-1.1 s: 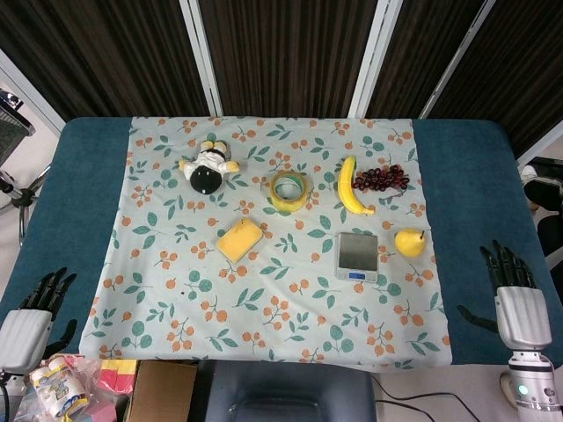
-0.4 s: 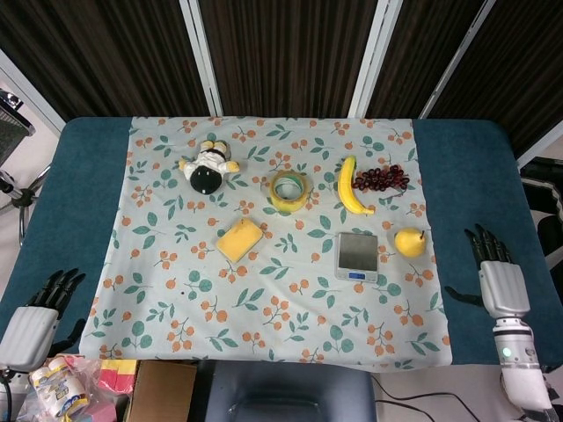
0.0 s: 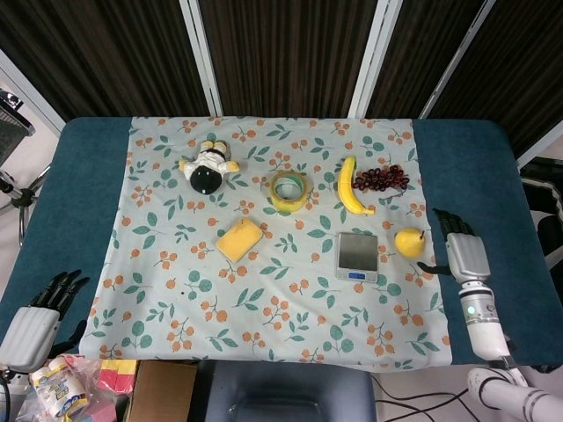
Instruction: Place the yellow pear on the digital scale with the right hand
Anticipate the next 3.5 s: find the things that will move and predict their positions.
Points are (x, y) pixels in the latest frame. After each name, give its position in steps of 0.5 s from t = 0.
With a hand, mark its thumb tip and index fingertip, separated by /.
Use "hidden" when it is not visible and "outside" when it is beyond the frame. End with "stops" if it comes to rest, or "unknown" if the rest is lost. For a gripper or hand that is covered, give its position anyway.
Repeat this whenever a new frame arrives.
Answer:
yellow pear: (410, 242) (410, 242) (412, 240) (389, 241) (372, 244) (362, 248) (365, 242) (365, 242)
right robot hand: (418, 263)/(434, 209) (404, 260)/(414, 214) (407, 254)/(418, 225) (385, 257)/(394, 226) (371, 260)/(375, 228) (362, 263)/(364, 231) (371, 269)/(370, 218) (405, 276)/(413, 221)

